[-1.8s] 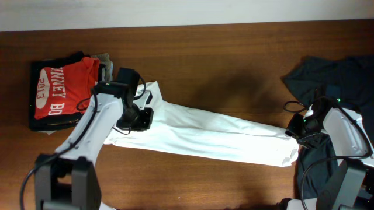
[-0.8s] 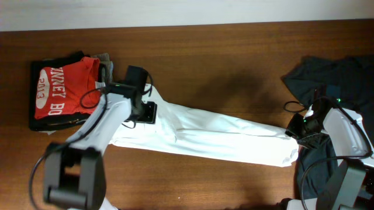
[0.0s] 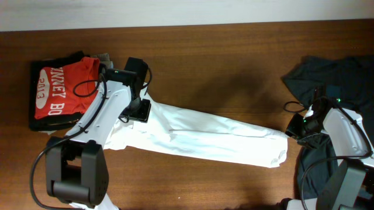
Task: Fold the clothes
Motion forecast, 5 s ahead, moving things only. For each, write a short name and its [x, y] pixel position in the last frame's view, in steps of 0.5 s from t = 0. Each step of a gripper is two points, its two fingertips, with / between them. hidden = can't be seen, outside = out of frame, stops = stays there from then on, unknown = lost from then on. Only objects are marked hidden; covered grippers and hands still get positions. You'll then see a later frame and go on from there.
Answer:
white t-shirt: [188, 132] [188, 132] [188, 132] [192, 133] [196, 133] stops
robot's left gripper: [125, 117]/[142, 120] [133, 115]/[133, 115] [140, 115]/[140, 115] [114, 130]/[114, 130] [111, 129]/[111, 129] [113, 128]/[131, 128] [131, 125]/[145, 128] [155, 141]/[168, 148] [162, 141]/[166, 143] [158, 145]/[159, 146] [168, 144]/[168, 144]
robot's right gripper: [286, 135]/[298, 142] [286, 134]/[298, 142] [278, 135]/[291, 145] [276, 137]/[290, 147] [270, 138]/[271, 139] [282, 127]/[292, 137] stops

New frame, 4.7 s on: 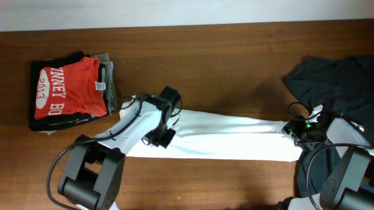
robot's left gripper: [157, 145]/[157, 145] [165, 143]/[179, 151] [143, 119]/[145, 119] [139, 117]/[147, 119] [135, 131]/[135, 131] [127, 106]/[138, 108] [112, 116]/[127, 116] [128, 110]/[128, 110] [128, 110]/[128, 110] [119, 91]/[133, 91] [112, 84]/[128, 85]
robot's right gripper: [282, 129]/[292, 139] [282, 129]/[292, 139] [282, 129]/[292, 139] [282, 129]/[292, 139] [282, 129]/[292, 139] [282, 129]/[292, 139] [277, 124]/[289, 132] [282, 115]/[282, 115] [282, 130]/[285, 133] [273, 123]/[273, 124] [254, 108]/[254, 108]

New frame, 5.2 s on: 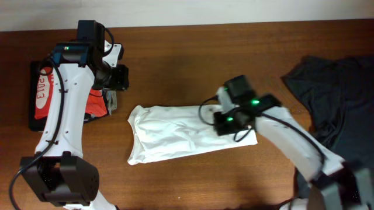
white t-shirt: [189, 131] [189, 131] [189, 131] [189, 131] [189, 135] [183, 133] [171, 127] [170, 125] [172, 125] [174, 125] [179, 123]
robot's left gripper: [112, 85]/[128, 85] [117, 86]/[135, 87] [118, 86]/[137, 87] [120, 102]/[140, 102] [136, 140]/[152, 140] [125, 111]/[125, 111] [172, 128]/[194, 137] [147, 125]/[154, 126] [144, 123]/[157, 126] [153, 138]/[154, 138] [147, 118]/[167, 119]
robot's right gripper: [215, 127]/[218, 126] [211, 124]/[226, 124] [195, 125]/[205, 124] [245, 119]/[259, 124] [242, 111]/[256, 115] [242, 111]/[256, 115] [242, 111]/[256, 115] [179, 129]/[186, 127] [188, 125]/[193, 125] [191, 116]/[193, 117] [207, 120]/[209, 121]

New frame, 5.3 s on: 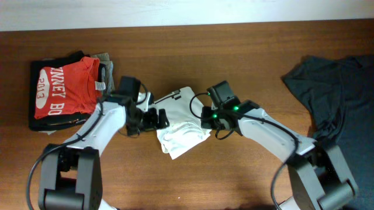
white t-shirt: [182, 122] [186, 121] [144, 81] [65, 71] [65, 80] [63, 81] stops
robot's left gripper: [145, 129]/[168, 125] [172, 127]/[180, 121] [138, 75]/[139, 75] [61, 81]/[62, 79] [47, 74]/[47, 74] [99, 71]/[122, 80] [103, 95]/[137, 114] [103, 96]/[138, 115] [103, 96]/[138, 115] [93, 91]/[131, 109] [97, 126]/[131, 133]
robot's right gripper: [204, 120]/[205, 121] [205, 127]/[205, 127] [212, 114]/[212, 114] [216, 123]/[217, 123] [216, 119]/[217, 119] [251, 101]/[254, 100] [254, 118]/[289, 111] [287, 126]/[327, 123] [258, 130]/[288, 124] stops

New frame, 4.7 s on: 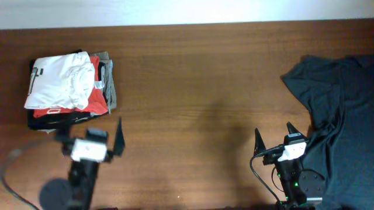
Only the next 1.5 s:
robot's left gripper: [77, 106]/[118, 115] [101, 129]/[133, 136] stops

